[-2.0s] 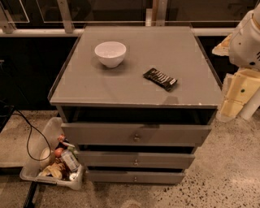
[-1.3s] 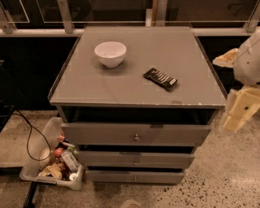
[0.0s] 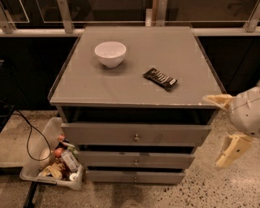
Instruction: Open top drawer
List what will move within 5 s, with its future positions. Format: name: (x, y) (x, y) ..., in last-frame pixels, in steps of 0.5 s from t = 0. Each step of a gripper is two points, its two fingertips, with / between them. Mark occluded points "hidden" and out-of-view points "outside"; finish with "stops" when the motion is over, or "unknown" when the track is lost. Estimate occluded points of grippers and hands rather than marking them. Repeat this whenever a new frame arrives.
robot gripper: (203, 98)/(217, 167) (193, 113)/(203, 174) (189, 117)/(195, 173) (187, 116)/(189, 169) (182, 115)/(181, 165) (179, 115)/(179, 163) (177, 115)/(176, 162) (174, 114)/(172, 158) (172, 116)/(170, 152) (171, 121)/(168, 144) (170, 126)/(169, 140)

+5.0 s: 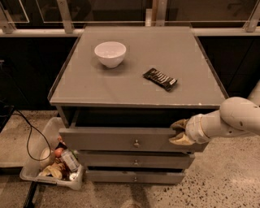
gray top drawer: (136, 109) (136, 110) (136, 112) (136, 113) (136, 115) (136, 117) (136, 123) (136, 123) (136, 123) (136, 126) (136, 132)
robot gripper: (170, 126)/(169, 140) (170, 127)/(169, 141) (171, 129)/(170, 143) (171, 129)/(170, 151) (175, 129)/(177, 175) (174, 134)/(173, 161) (173, 142)/(173, 157) (173, 142)/(173, 157) (173, 142)/(173, 157) (173, 146)/(174, 161) (175, 153)/(176, 173)

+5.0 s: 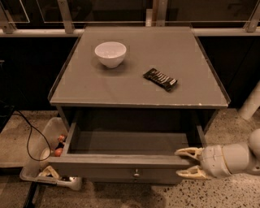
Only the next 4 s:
gray top drawer: (136, 132) (136, 136) (136, 138) (136, 138) (135, 137) (135, 142) (135, 147) (135, 153) (135, 153)
robot gripper: (175, 153)/(176, 173) (175, 159)/(177, 176) (176, 161)/(178, 178) (176, 161)/(177, 177) (175, 160)/(176, 177) (176, 166)/(182, 197) (186, 174)/(191, 206) (187, 181)/(191, 206) (187, 182)/(191, 206)

